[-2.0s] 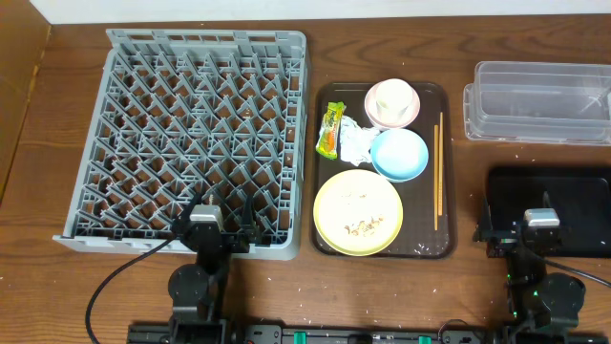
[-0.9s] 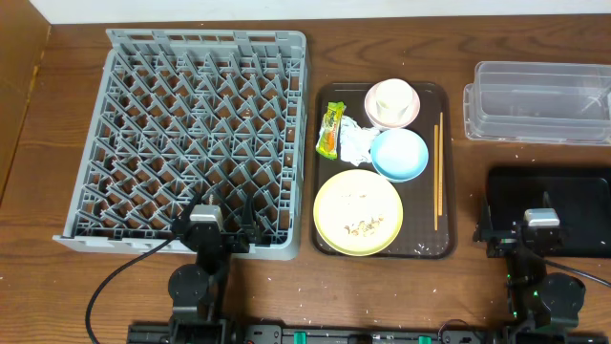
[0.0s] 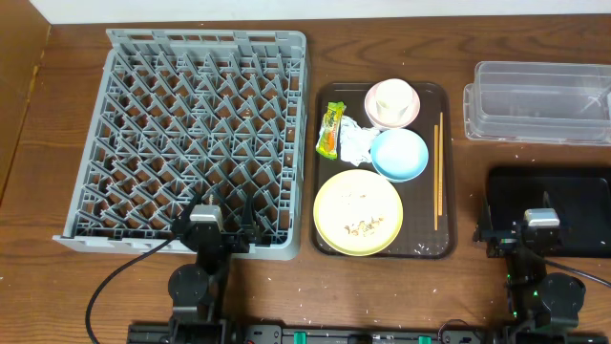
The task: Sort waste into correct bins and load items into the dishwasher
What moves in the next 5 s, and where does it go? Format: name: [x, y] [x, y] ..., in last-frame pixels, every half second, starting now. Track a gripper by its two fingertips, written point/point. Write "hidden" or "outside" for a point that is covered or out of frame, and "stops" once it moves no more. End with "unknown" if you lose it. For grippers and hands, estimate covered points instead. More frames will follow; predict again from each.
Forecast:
left gripper: [198, 195]/[249, 196] [198, 195]/[249, 196] [264, 197]/[294, 218] [267, 198]/[296, 218] [250, 166]/[258, 208] [311, 167]/[309, 207] [270, 162]/[277, 200] [205, 155]/[224, 192] [151, 151]/[180, 187] [143, 159]/[175, 193] [136, 165]/[170, 198]
right gripper: [486, 199]/[546, 193] [486, 199]/[546, 193] [486, 199]/[546, 193] [486, 199]/[546, 193] [486, 199]/[546, 193] [486, 199]/[546, 193] [486, 199]/[546, 193] [486, 199]/[546, 193] [488, 196]/[547, 186] [498, 179]/[552, 153] [480, 155]/[526, 117]

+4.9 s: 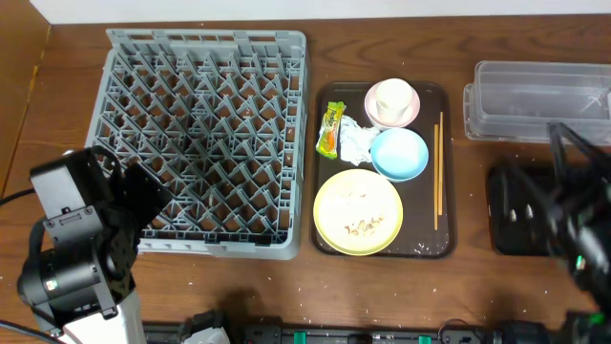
crumpled white napkin: [357, 141] [357, 141] [357, 141] [357, 141] [356, 145] [366, 124] hidden [554, 82] [541, 111] stops
right gripper: [506, 166]/[556, 126] [378, 112]/[409, 81] [321, 134]/[359, 128] [334, 142]/[368, 136] [337, 156]/[367, 146] [358, 128]/[368, 125] [472, 66]/[479, 65] [528, 61]/[534, 57] [429, 61]/[439, 52] [338, 124]/[359, 120] [330, 137]/[351, 134]

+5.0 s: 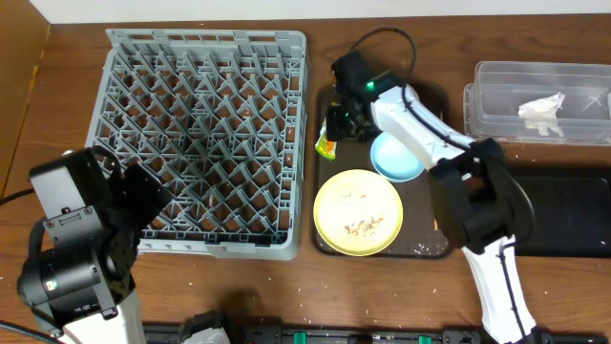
yellow-green snack wrapper: [331, 130] [338, 131] [467, 81] [530, 86] [539, 104] stops
light blue bowl: [399, 155] [399, 155] [399, 155] [399, 155] [399, 155] [399, 155] [399, 155] [399, 155] [399, 155] [403, 156] [358, 136]
right gripper: [330, 137]/[351, 134] [337, 135]/[344, 135] [468, 81]/[468, 76] [536, 78]/[519, 54] [505, 82]/[479, 59] [411, 128]/[422, 122] [366, 167]/[400, 165] [362, 168]/[398, 166] [354, 161]/[395, 158] [363, 158]/[389, 156] [331, 140]/[337, 138]

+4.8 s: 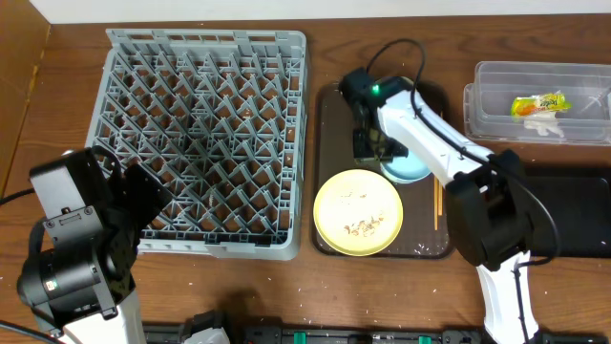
light blue bowl: [407, 157] [286, 105] [203, 93] [180, 136] [187, 136] [195, 136] [203, 137] [203, 137] [203, 137] hidden [210, 137]
right gripper: [376, 159]/[384, 158] [264, 112]/[266, 108] [187, 101]/[186, 96] [166, 139]/[166, 134] [173, 143]/[168, 132] [181, 148]/[171, 130] [189, 153]/[174, 128] [202, 161]/[196, 134] [204, 147]/[198, 120] [195, 158]/[187, 133] [210, 157]/[200, 138]

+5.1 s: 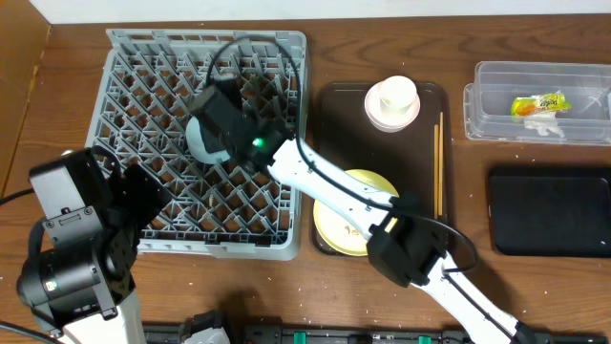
white cup: [397, 97] [397, 97] [397, 97] [397, 97] [397, 97] [349, 54] [238, 40] [188, 61] [198, 83] stops
right gripper: [216, 153]/[204, 136] [239, 111]/[225, 88] [370, 67]/[405, 67] [376, 92]/[418, 88] [376, 104]/[409, 97] [338, 61]/[348, 51] [235, 47]/[236, 37] [185, 67]/[188, 58] [193, 85]/[196, 76] stops

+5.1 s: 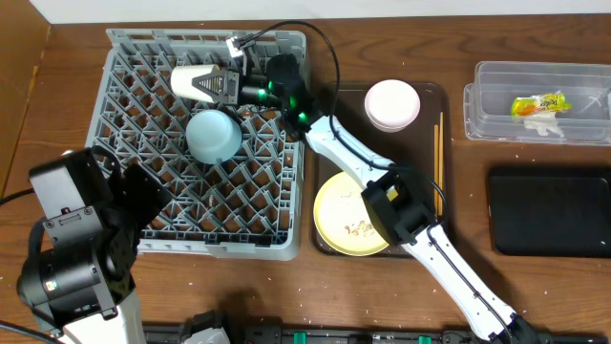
white cup: [196, 82] [193, 96] [207, 82] [218, 84] [232, 96] stops
right gripper: [192, 83]/[195, 75] [189, 97]/[192, 88] [212, 83]/[215, 75] [227, 74]/[232, 64] [235, 49]/[234, 36] [210, 106]/[198, 76] [236, 110]/[226, 82] [267, 107]/[255, 79] [312, 102]/[299, 75] [357, 106]/[344, 80] [354, 133]/[342, 111]

